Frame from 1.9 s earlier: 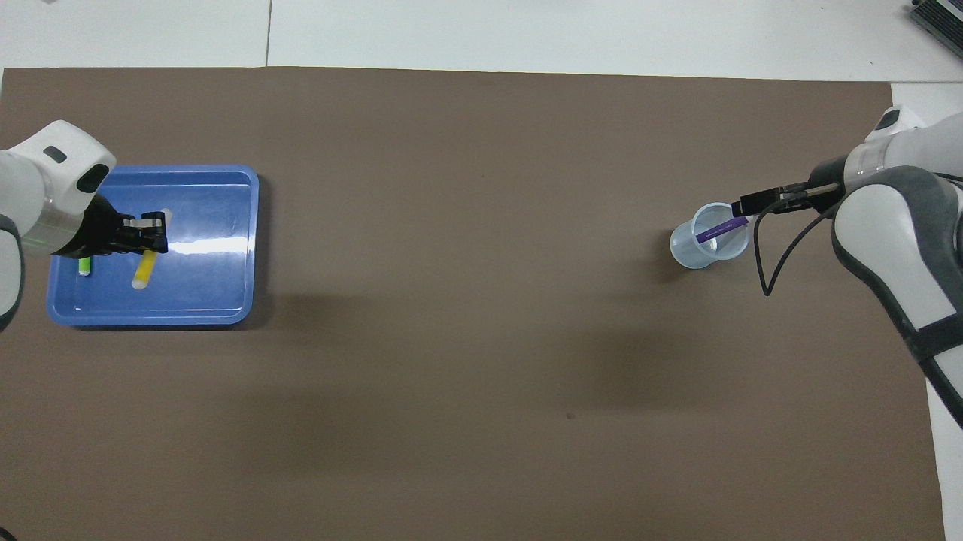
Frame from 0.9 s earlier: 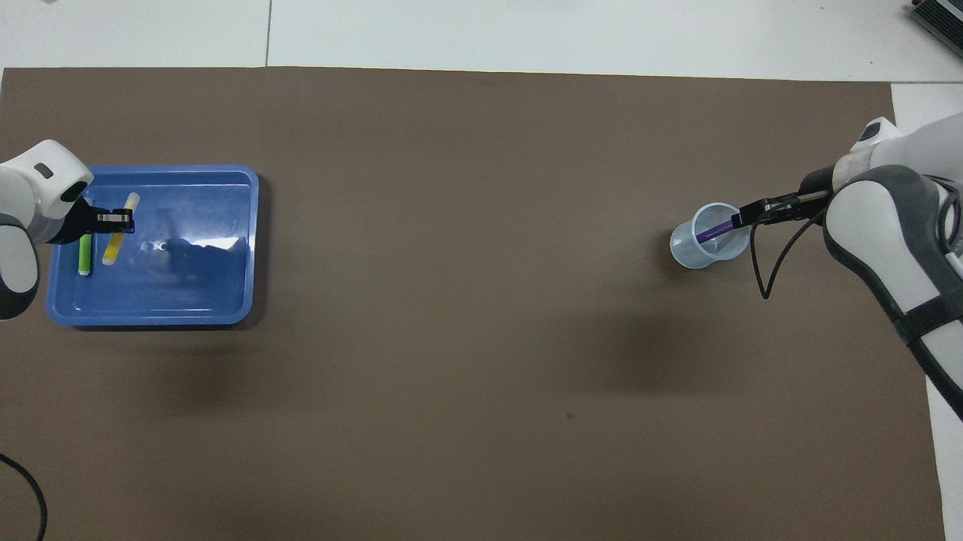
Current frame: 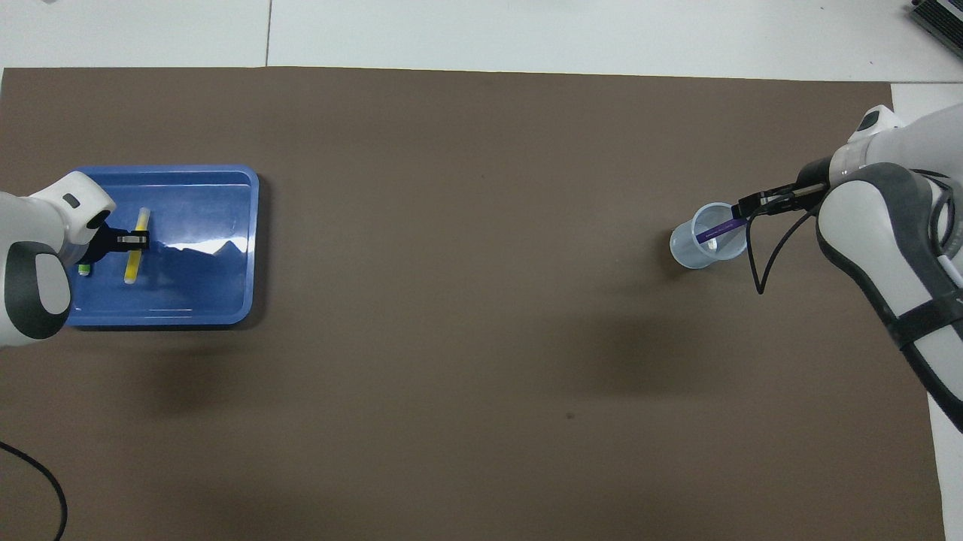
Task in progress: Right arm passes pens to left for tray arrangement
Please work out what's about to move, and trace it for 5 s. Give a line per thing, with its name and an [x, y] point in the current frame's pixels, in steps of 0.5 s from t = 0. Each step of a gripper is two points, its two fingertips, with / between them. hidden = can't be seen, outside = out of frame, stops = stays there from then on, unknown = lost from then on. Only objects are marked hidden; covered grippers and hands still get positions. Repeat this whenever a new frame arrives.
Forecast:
robot's left gripper: [142, 241]/[131, 241] [152, 241]/[116, 242] [147, 219]/[96, 230] [176, 202]/[127, 231] [252, 190]/[213, 240] [302, 203]/[272, 260] [334, 224]/[308, 285] [365, 228]/[340, 293] [366, 221]/[350, 289] [368, 217]/[355, 286] [387, 216]/[384, 284]
robot's right gripper: [761, 208]/[735, 212] [758, 208]/[734, 212] [755, 209]/[735, 213] [750, 210]/[738, 212] [753, 212]/[733, 215] [752, 217]/[732, 219] [750, 220]/[733, 222] stops

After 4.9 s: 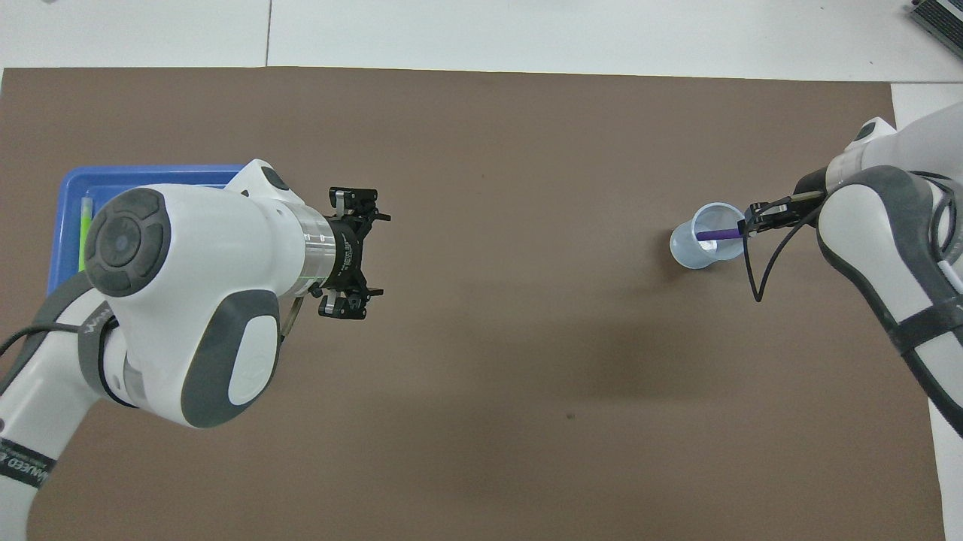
purple pen: [718, 234] [724, 236] [743, 233] [712, 234] [626, 225] [574, 226] [558, 229] [561, 237] [564, 246] stops
robot's left gripper: [383, 217]/[377, 284] [413, 213]/[421, 280] [436, 208]/[452, 274] [492, 207]/[512, 272] [494, 200]/[518, 264] [540, 210]/[565, 278] [552, 214]/[574, 273] [562, 218]/[578, 259] [569, 232]/[572, 239] [566, 217]/[579, 260] [561, 226]/[572, 264]
robot's right gripper: [751, 227]/[742, 227] [760, 225]/[750, 226] [789, 220]/[778, 220] [760, 224]/[749, 221] [669, 214]/[657, 208] [600, 223]/[588, 217] stops

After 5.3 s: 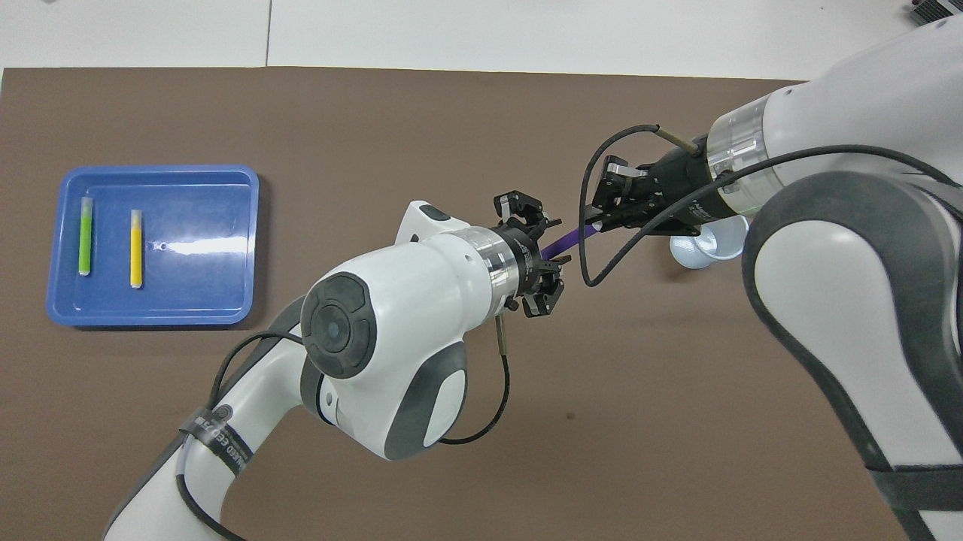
purple pen: [561, 245] [558, 236] [558, 236] [558, 236] [558, 236] [559, 237] [555, 238] [527, 242] [449, 247] [344, 248] [218, 232]
robot's left gripper: [554, 220]/[564, 253] [554, 224]/[558, 237] [552, 214]/[563, 251] [555, 213]/[567, 254] [561, 221]/[568, 249] [560, 224]/[564, 237] [563, 227]/[566, 240] [527, 225]/[527, 239] [459, 250]/[452, 261] [342, 245]/[331, 251] [224, 228]/[212, 231]
robot's right gripper: [600, 222]/[588, 216] [599, 222]/[588, 216] [599, 222]/[588, 216] [599, 222]/[588, 216] [599, 222]/[588, 216] [599, 224]/[588, 217] [615, 222]/[584, 204] [704, 205]/[644, 182] [873, 211]/[802, 202] [886, 215]/[815, 211] [889, 231]/[817, 227]

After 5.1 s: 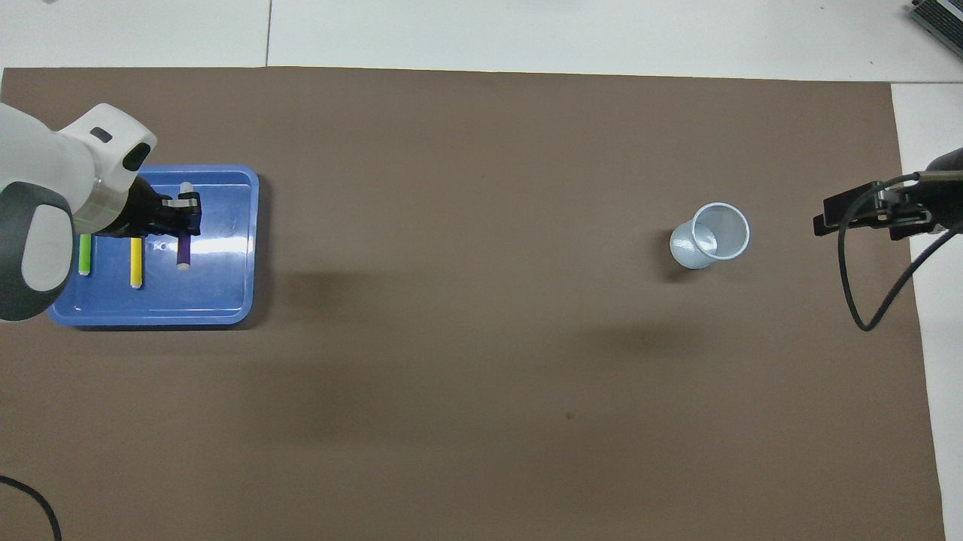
purple pen: [185, 227] [185, 235] [200, 240] [198, 242] [182, 245] [163, 245] stops
robot's left gripper: [195, 226]/[183, 228] [191, 234]/[179, 235] [206, 238]/[195, 239] [210, 237]/[186, 239] [194, 230]/[136, 236] [145, 244]/[74, 250] [138, 278]/[60, 282] [155, 280]/[76, 281] [166, 260]/[89, 261] [158, 253]/[80, 254] [148, 249]/[68, 251]
robot's right gripper: [892, 231]/[820, 227] [872, 273]/[798, 272] [874, 280]/[799, 279] [876, 274]/[802, 279] [870, 265]/[796, 271] [867, 267]/[794, 272] [865, 268]/[792, 274] [863, 269]/[790, 274] [862, 271]/[788, 277] [874, 291]/[798, 298] [878, 305]/[801, 312]

